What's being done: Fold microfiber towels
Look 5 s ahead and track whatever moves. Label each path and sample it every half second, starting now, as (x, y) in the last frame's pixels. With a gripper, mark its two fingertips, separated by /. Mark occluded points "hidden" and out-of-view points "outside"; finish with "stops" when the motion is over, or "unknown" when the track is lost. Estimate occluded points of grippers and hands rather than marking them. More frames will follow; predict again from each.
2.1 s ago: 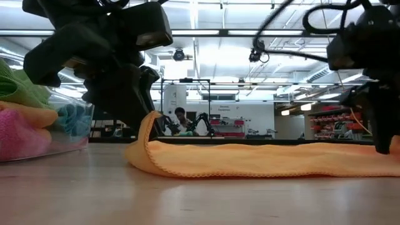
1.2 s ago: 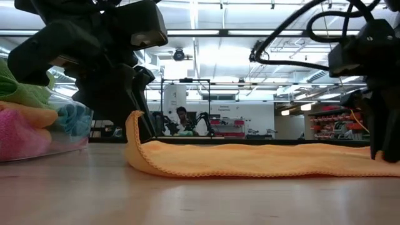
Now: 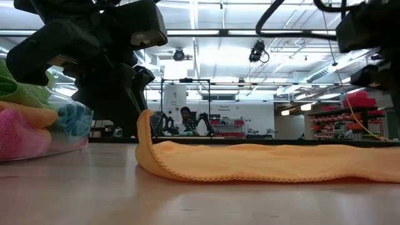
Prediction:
orange microfiber towel: (280, 161) (280, 161) (280, 161) (280, 161) (281, 162) (281, 160) (279, 161) (276, 161) (274, 161) (272, 161) (269, 163)
robot's left gripper: (152, 136)/(148, 138) (152, 136)/(148, 137) (152, 136)/(148, 137) (152, 136)/(148, 137) (152, 136)/(148, 137) (151, 136)/(148, 137) (144, 135)/(140, 136) (144, 135)/(142, 136) (144, 135)/(142, 136) (136, 117)/(133, 117) (132, 119)/(128, 120)
robot's right gripper: outside outside outside outside outside outside (399, 142)/(391, 143) outside/(397, 169) outside (398, 105)/(397, 105) (331, 88)/(331, 88)

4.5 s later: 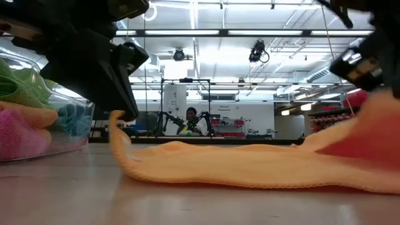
orange microfiber towel: (272, 161) (269, 163) (266, 165) (262, 166) (262, 166) (262, 166) (262, 166) (262, 166) (266, 164) (303, 157) (309, 156)
robot's right gripper: (398, 105)/(397, 105) (331, 88)/(331, 88) (291, 121)/(291, 121) (294, 168)/(292, 167) (311, 85)/(290, 96) (261, 108)/(262, 110) (256, 121)/(260, 126) (276, 133)/(275, 137) (322, 142)/(321, 142) (353, 129)/(344, 128) (326, 96)/(313, 95)

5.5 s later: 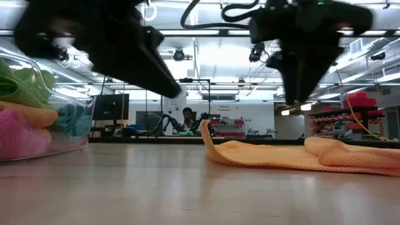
orange microfiber towel: (309, 156) (308, 156) (303, 157) (299, 157) (298, 157) (295, 159) (291, 160) (278, 164) (266, 167) stops
robot's left gripper: (175, 94)/(172, 95) (216, 140)/(216, 142) (212, 155)/(211, 155) (223, 140)/(221, 141) (207, 148)/(207, 149) (221, 159)/(221, 159) (210, 152)/(209, 153) (183, 169)/(181, 170) (200, 96)/(198, 98) (184, 124)/(173, 139) (185, 130)/(175, 142)
robot's right gripper: (301, 102)/(289, 104) (392, 131)/(360, 133) outside/(394, 172) (395, 123)/(369, 119) (322, 92)/(309, 96) (342, 106)/(324, 112) (390, 117)/(359, 124) outside outside/(383, 140) outside outside/(396, 140)

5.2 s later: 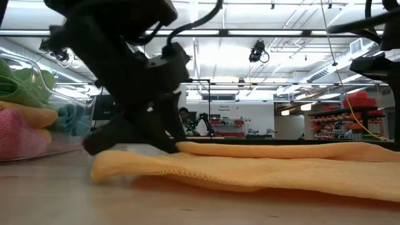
orange microfiber towel: (266, 167) (266, 166) (259, 159) (249, 155) (238, 152) (231, 150) stops
robot's left gripper: (185, 142)/(177, 153) (192, 132)/(191, 134) (205, 112)/(205, 113) (210, 100)/(209, 100) (196, 113)/(196, 113) (190, 114)/(189, 117) (195, 114)/(193, 117) (194, 114)/(191, 118) (195, 114)/(192, 118) (194, 114)/(191, 118) (191, 116)/(188, 120)
robot's right gripper: outside outside (351, 111)/(346, 109) (313, 100)/(311, 99) (291, 102)/(286, 101) (300, 126)/(291, 124) (303, 143)/(293, 137) (307, 146)/(298, 139) (300, 153)/(294, 147) (299, 148)/(294, 144) (296, 147)/(296, 146)

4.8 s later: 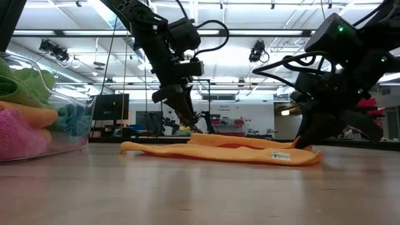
orange microfiber towel: (231, 150) (231, 150) (233, 149) (234, 149) (233, 149) (233, 149) (233, 148) (236, 146) (237, 145) stops
robot's left gripper: (193, 115)/(191, 118) (191, 119)/(188, 122) (191, 132)/(186, 140) (194, 137)/(190, 143) (191, 145)/(190, 146) (187, 142)/(187, 142) (180, 132)/(179, 133) (166, 134)/(165, 134) (156, 134)/(155, 134) (148, 134)/(146, 134) (139, 134)/(137, 134)
robot's right gripper: (297, 148)/(295, 147) (290, 143)/(290, 143) (275, 126)/(275, 126) (275, 125)/(275, 125) (276, 127)/(276, 126) (281, 130)/(281, 130) (282, 125)/(282, 125) (300, 116)/(300, 116) (304, 104)/(303, 104) (309, 111)/(309, 111) (314, 114)/(313, 114)

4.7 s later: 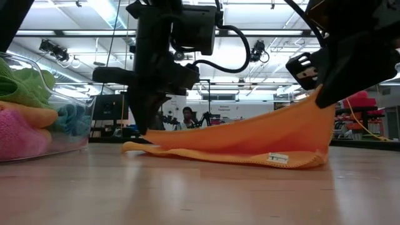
orange microfiber towel: (239, 142) (237, 144) (236, 146) (235, 149) (233, 151) stops
robot's left gripper: (144, 134)/(143, 134) (133, 133)/(132, 133) (120, 142)/(119, 142) (123, 143)/(120, 144) (116, 138)/(109, 139) (139, 133)/(133, 134) (210, 116)/(203, 120) (272, 109)/(274, 117) (322, 124)/(345, 143) (312, 149)/(332, 169) (325, 155)/(348, 180)
robot's right gripper: (314, 105)/(313, 106) (300, 118)/(300, 118) (302, 125)/(302, 125) (312, 126)/(305, 126) (355, 138)/(328, 138) (329, 121)/(307, 117) (334, 135)/(317, 127) (338, 135)/(320, 127) (350, 118)/(331, 110) (362, 114)/(341, 107) (360, 109)/(339, 103)

